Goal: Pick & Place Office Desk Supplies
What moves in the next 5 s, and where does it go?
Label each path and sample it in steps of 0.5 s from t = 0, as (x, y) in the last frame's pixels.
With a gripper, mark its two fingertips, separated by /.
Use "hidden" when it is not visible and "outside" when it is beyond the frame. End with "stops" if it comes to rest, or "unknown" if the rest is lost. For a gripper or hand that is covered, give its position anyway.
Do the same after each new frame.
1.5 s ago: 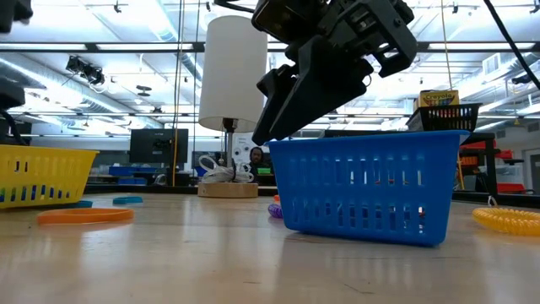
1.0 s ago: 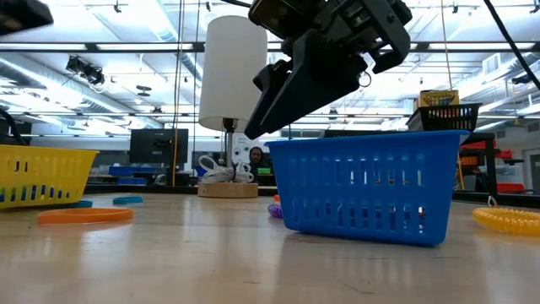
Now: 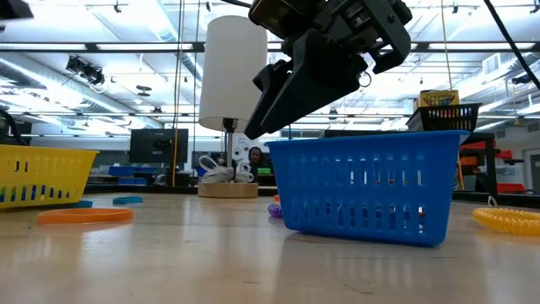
blue plastic basket: (366, 187) (366, 187) (366, 187) (373, 183) (383, 178) (394, 172) (386, 180) (377, 187) stops
robot's left gripper: outside (12, 119)/outside outside outside outside outside outside (213, 51)/(205, 43) (200, 82)/(194, 74) (202, 73)/(197, 66) (205, 75)/(202, 69)
robot's right gripper: (266, 128)/(249, 135) (268, 127)/(250, 134) (256, 116)/(239, 123) (256, 116)/(239, 123) (291, 133)/(267, 141) (304, 174)/(278, 177) (286, 154)/(261, 159) (277, 124)/(253, 132) (268, 119)/(255, 126) (285, 192)/(270, 193) (287, 216)/(273, 213)

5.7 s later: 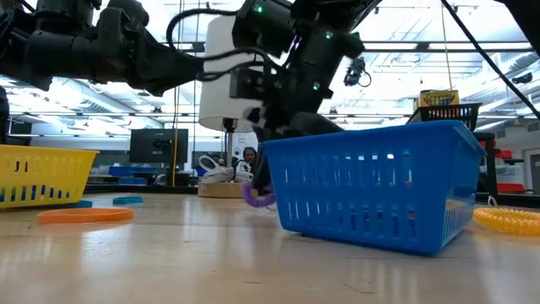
purple spiral wrist coil: (261, 194) (246, 98) (241, 89) (237, 80) (233, 72) (225, 73) (166, 84) (78, 120) (32, 152) hidden hidden
robot's left gripper: (205, 73)/(202, 66) (205, 73)/(202, 62) (221, 71)/(218, 57) (229, 88)/(232, 77) (230, 84)/(232, 73) (228, 87)/(228, 86) (183, 97)/(183, 96) (55, 124)/(54, 124) (30, 155)/(16, 156) (75, 120)/(57, 120) (119, 126)/(118, 126)
robot's right gripper: (257, 187)/(256, 186) (245, 93)/(245, 93) (234, 63)/(234, 63) (232, 61)/(232, 61) (236, 62)/(236, 62) (225, 55)/(225, 54) (217, 27)/(216, 32) (237, 53)/(233, 56) (240, 56)/(235, 60) stops

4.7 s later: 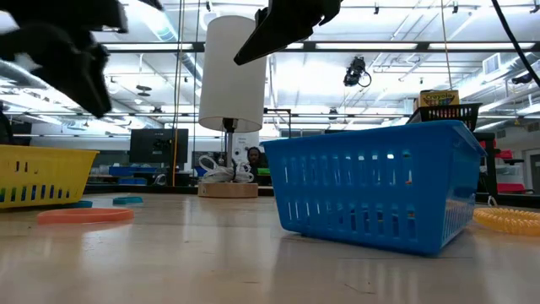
yellow plastic basket: (42, 177) (42, 177) (22, 173) (14, 172) (13, 172) (4, 156) stops
teal rubber band: (66, 204) (66, 204) (39, 204) (26, 204) (22, 203) (31, 206) (32, 203) (104, 163) (173, 119) (228, 79) (240, 74)
robot's left gripper: (108, 112)/(100, 116) (105, 144)/(105, 144) (24, 158)/(24, 158) (33, 148)/(33, 148) (44, 177)/(35, 178) (12, 212)/outside (50, 204)/(50, 204) (126, 153)/(126, 153) (187, 103)/(187, 103) (234, 72)/(234, 72) (250, 67)/(250, 67)
robot's right gripper: (242, 57)/(237, 61) (242, 55)/(237, 60) (251, 61)/(244, 65) (252, 61)/(244, 65) (261, 59)/(250, 65) (261, 58)/(250, 64) (260, 58)/(249, 64) (246, 31)/(236, 45) (228, 46)/(227, 61) (240, 73)/(237, 87) (235, 61)/(234, 75)

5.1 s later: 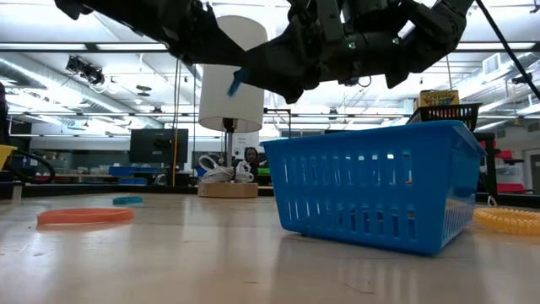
blue plastic basket: (373, 186) (373, 186) (373, 186) (373, 186) (373, 186) (373, 186) (373, 186) (373, 186) (388, 173) (395, 183) (398, 187)
teal rubber band: (242, 73) (245, 75) (246, 72) (274, 72) (336, 104) (364, 125) (366, 133) hidden hidden hidden hidden
yellow spiral wrist coil: (512, 220) (512, 220) (512, 220) (512, 220) (512, 220) (512, 220) (512, 220) (512, 220) (516, 220) (522, 220) (525, 220)
robot's left gripper: (251, 67)/(251, 67) (252, 69)/(252, 69) (236, 56)/(236, 55) (226, 47)/(223, 42) (215, 74)/(212, 73) (216, 77)/(214, 76) stops
robot's right gripper: (235, 60)/(234, 74) (237, 83)/(237, 84) (246, 91)/(246, 91) (267, 74)/(267, 74) (352, 104)/(352, 104) (384, 137)/(379, 141) (409, 123)/(376, 144) (431, 115)/(389, 129) (499, 150)/(450, 157) (503, 101)/(460, 113) outside/(510, 187)

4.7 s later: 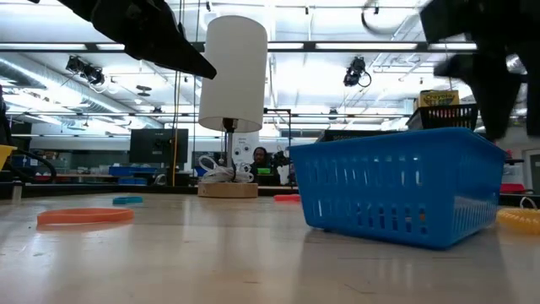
yellow spiral wrist coil: (525, 220) (525, 220) (521, 208) (476, 143) (332, 67) hidden hidden (279, 0) (271, 2) (229, 13) (171, 31)
robot's left gripper: (215, 77)/(214, 76) (214, 79)/(213, 78) (214, 79)/(213, 78) (214, 79)/(212, 78) (204, 48)/(204, 45) outside outside outside (265, 8)/outside (246, 16)/(246, 15) (167, 27)/(167, 27)
robot's right gripper: (532, 137)/(493, 139) outside/(508, 204) (535, 212)/(533, 212) (490, 118)/(490, 118) (357, 65)/(357, 65) outside outside outside outside outside outside

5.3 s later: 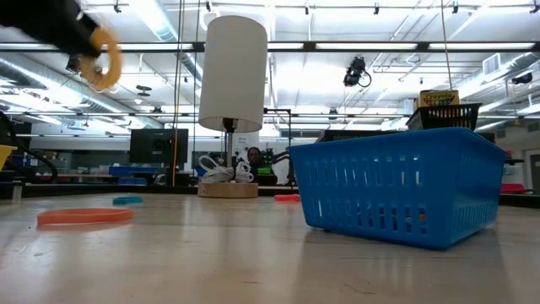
yellow spiral wrist coil: (100, 59) (3, 126) hidden hidden hidden hidden hidden hidden hidden hidden hidden
orange rubber band: (85, 216) (85, 216) (85, 216) (85, 216) (85, 216) (85, 216) (85, 216) (101, 216) (191, 163) (297, 127) (336, 123)
robot's left gripper: (105, 55)/(104, 55) outside outside outside outside (75, 84)/(53, 71) (119, 188)/(98, 192) (127, 222)/(125, 223) (216, 161)/(216, 161) (326, 67)/(326, 67) (348, 123)/(347, 122)
robot's right gripper: outside outside/(381, 5) outside/(381, 3) outside/(381, 3) outside/(381, 3) outside/(380, 3) outside/(380, 4) outside/(381, 4) outside/(380, 3) outside/(380, 4) outside/(379, 9)

